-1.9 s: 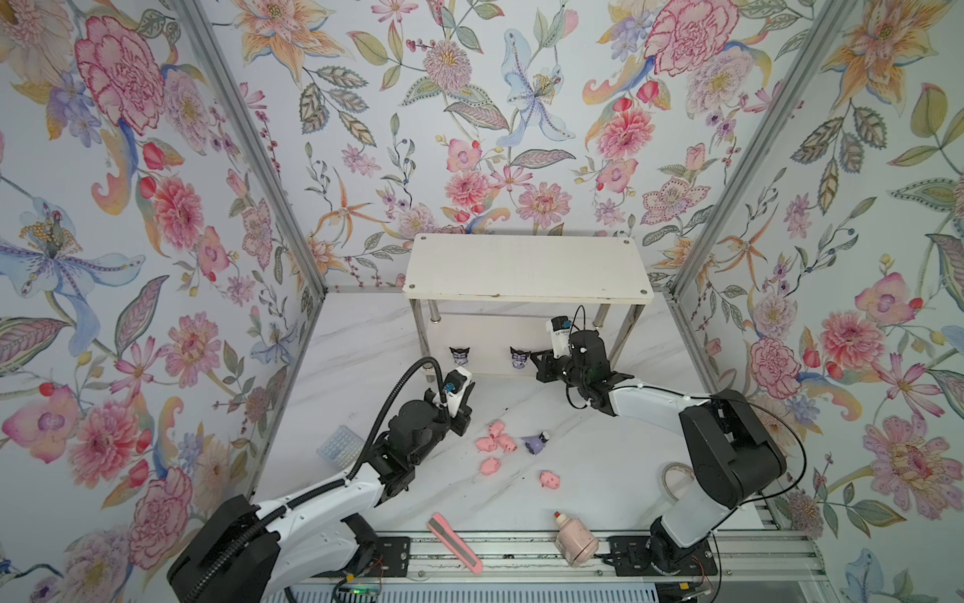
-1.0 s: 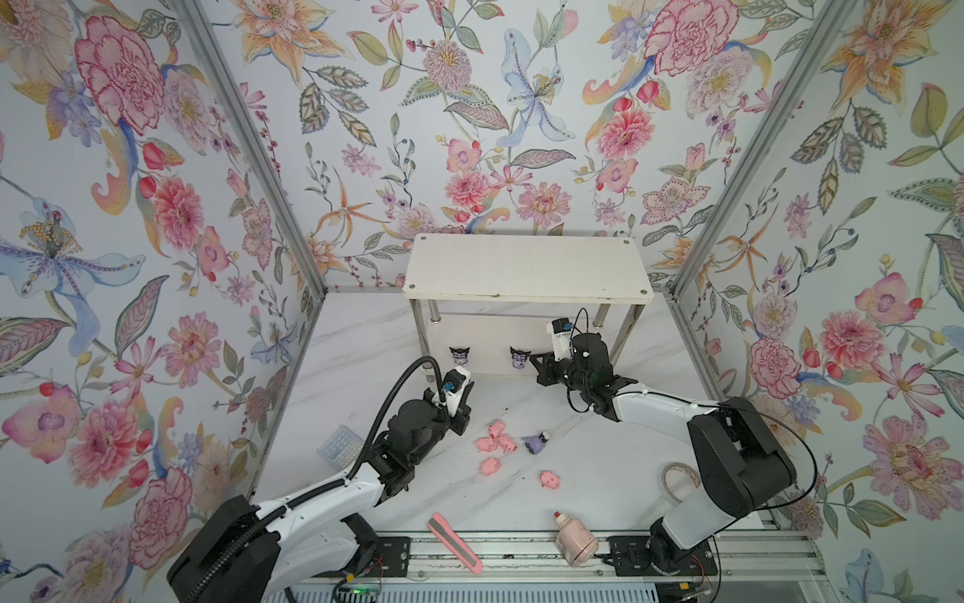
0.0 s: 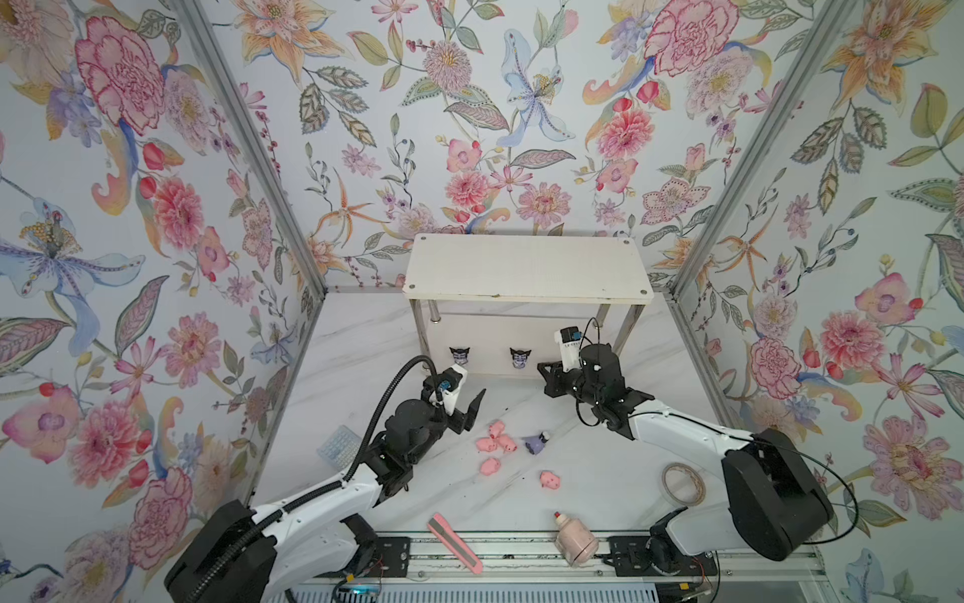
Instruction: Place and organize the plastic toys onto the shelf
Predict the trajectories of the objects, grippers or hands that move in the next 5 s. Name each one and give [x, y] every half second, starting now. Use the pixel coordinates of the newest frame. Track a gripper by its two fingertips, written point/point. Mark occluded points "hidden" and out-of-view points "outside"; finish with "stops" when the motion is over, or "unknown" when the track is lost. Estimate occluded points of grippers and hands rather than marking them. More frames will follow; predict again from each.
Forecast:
robot's right gripper: [538, 364]/[538, 364] [538, 429]/[538, 429] [559, 429]/[559, 429] [552, 425]/[565, 423] [530, 438]/[549, 430] [533, 435]/[541, 429] [542, 411]/[545, 408] [539, 428]/[539, 428] [540, 451]/[540, 451] [563, 422]/[564, 422] [535, 438]/[565, 431]

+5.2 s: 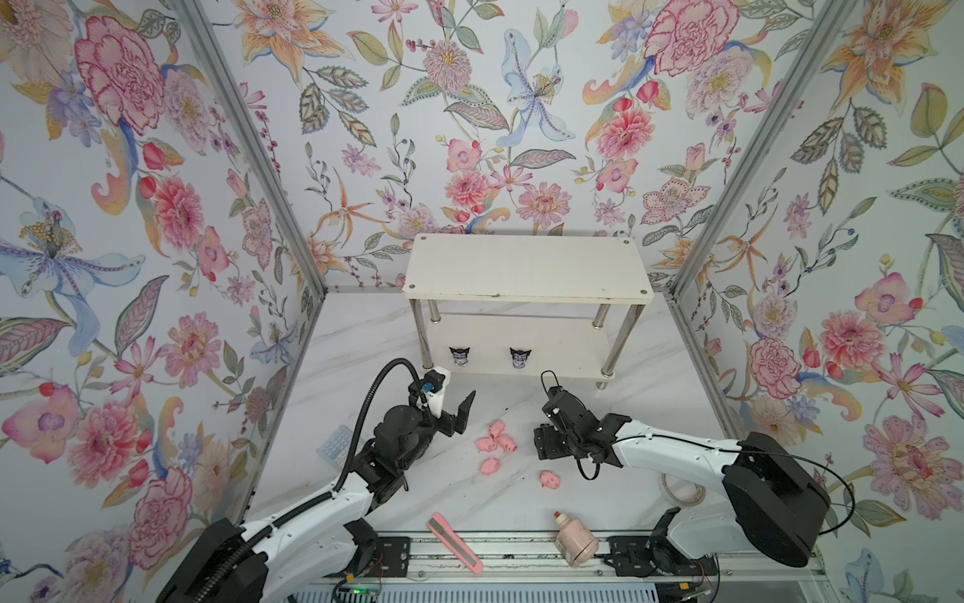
robot's right gripper: [536, 438]/[564, 432] [542, 420]/[551, 419] [549, 422]/[563, 421] [550, 440]/[570, 439] [530, 438]/[546, 434] [524, 424]/[535, 420] [505, 421]/[519, 415] [507, 421]/[531, 413] [513, 418]/[526, 413] [538, 407]/[550, 401] [556, 383]/[567, 373]

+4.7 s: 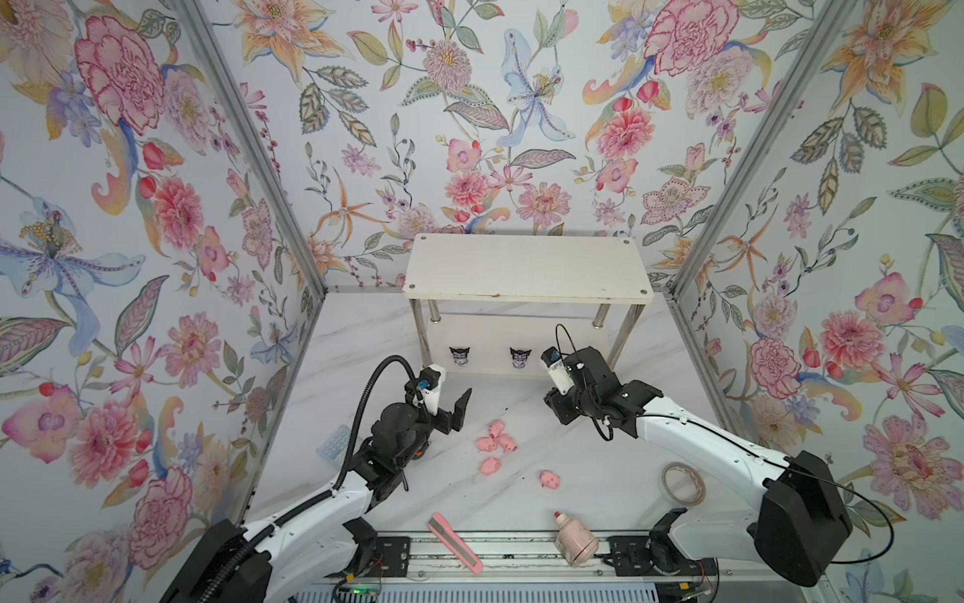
robot's left gripper: [437, 374]/[470, 390] [436, 373]/[469, 389] [437, 374]/[470, 390] [436, 374]/[469, 390] [436, 375]/[469, 390] [436, 375]/[469, 391] [441, 379]/[472, 394] [452, 392]/[478, 406] [448, 421]/[474, 431] stops
robot's right gripper: [546, 397]/[558, 389] [562, 379]/[572, 369] [566, 369]/[575, 360] [564, 365]/[574, 356] [561, 367]/[577, 351] [563, 369]/[585, 355] [572, 392]/[580, 389] [532, 461]/[542, 453] [510, 463]/[510, 463] [507, 436]/[507, 436] [533, 425]/[534, 425]

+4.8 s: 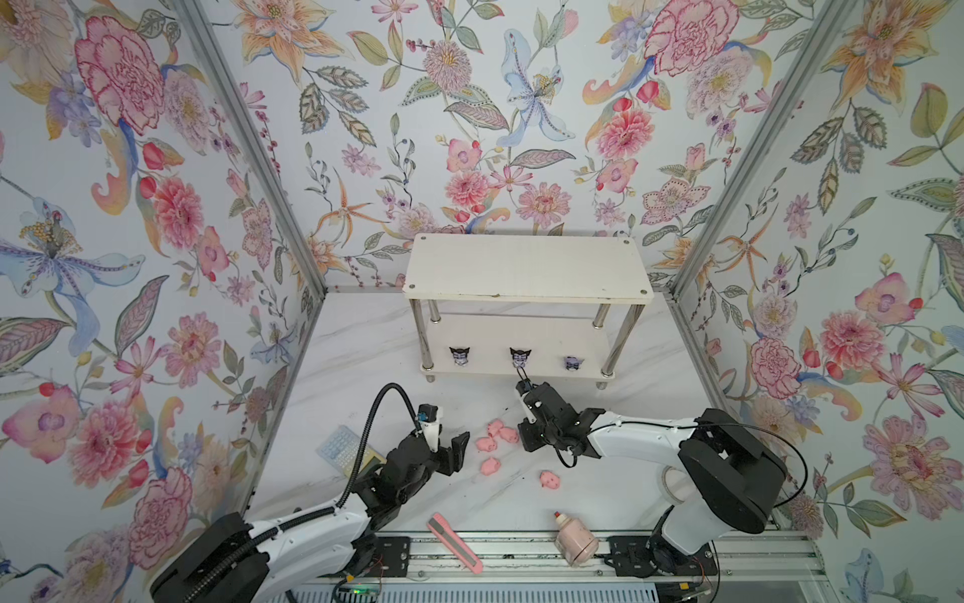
pink toy pig: [508, 434] [508, 434] [508, 434] [508, 434] hidden hidden hidden [544, 428] [544, 428] [542, 427] [557, 405]
robot's left gripper: [443, 427]/[469, 435] [442, 426]/[467, 431] [437, 439]/[462, 443] [444, 444]/[469, 449] [462, 440]/[493, 451] [458, 430]/[492, 442] [415, 412]/[454, 416] [406, 403]/[446, 411] [443, 408]/[477, 424] stops
robot's right gripper: [522, 425]/[522, 425] [518, 433]/[533, 421] [505, 449]/[520, 434] [496, 436]/[507, 425] [503, 433]/[508, 429] [532, 422]/[541, 419] [548, 413]/[579, 408] [596, 395]/[636, 395] [551, 432]/[573, 426] [535, 433]/[553, 427] [546, 422]/[550, 421]

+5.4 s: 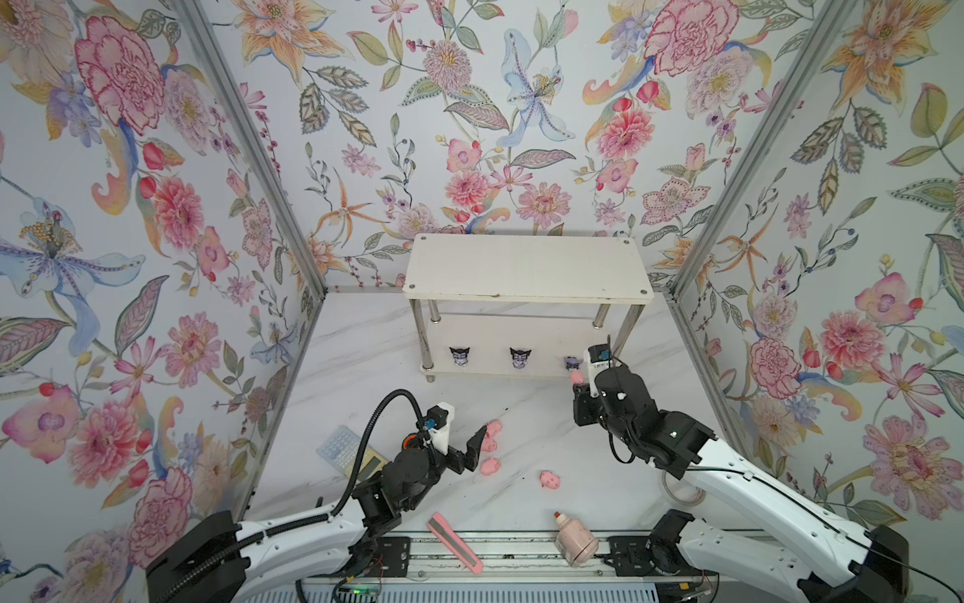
pink toy pig: [577, 378] [629, 286] [624, 278] [624, 277] [624, 277] [625, 276] [623, 277] hidden hidden hidden hidden
robot's right gripper: [574, 387]/[576, 387] [624, 299]/[626, 299] [620, 287]/[621, 286] [618, 287]/[619, 287] [620, 287]/[622, 287] [619, 288]/[632, 288] [616, 285]/[642, 285] [607, 278]/[634, 278] [616, 277]/[632, 277] [617, 276]/[630, 277] [609, 274]/[633, 276]

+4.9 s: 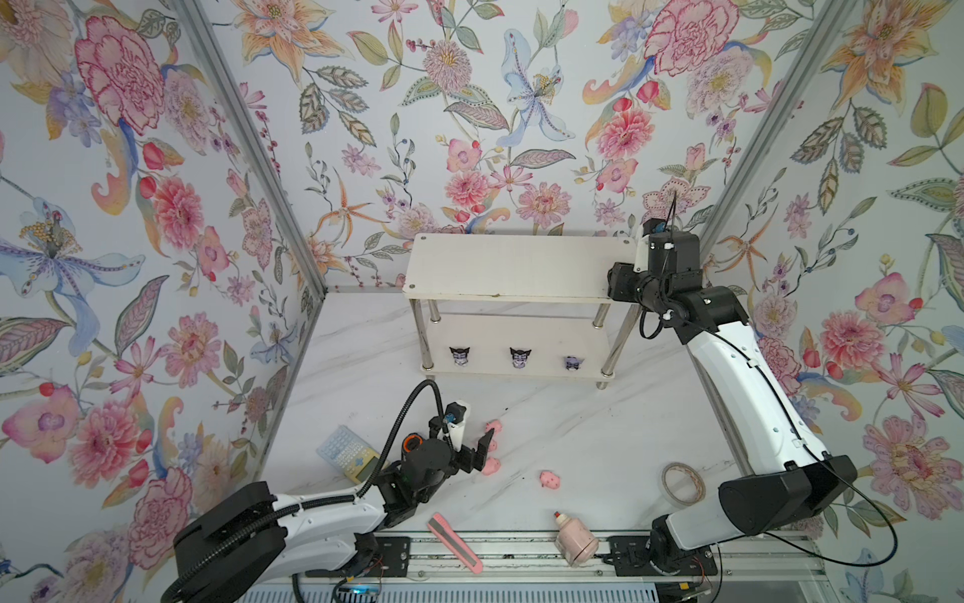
robot's left gripper: [461, 414]/[493, 431] [459, 412]/[492, 429] [447, 409]/[477, 422] [447, 425]/[475, 436] [449, 426]/[477, 437] [443, 423]/[473, 433] stops
robot's right gripper: [610, 274]/[632, 276] [625, 278]/[656, 281] [564, 369]/[578, 363] [510, 430]/[516, 426] [500, 439]/[504, 436] [515, 440]/[518, 439] [533, 434]/[539, 432] [494, 436]/[494, 435] [485, 428]/[485, 428] [517, 440]/[517, 440] [508, 433]/[521, 428]

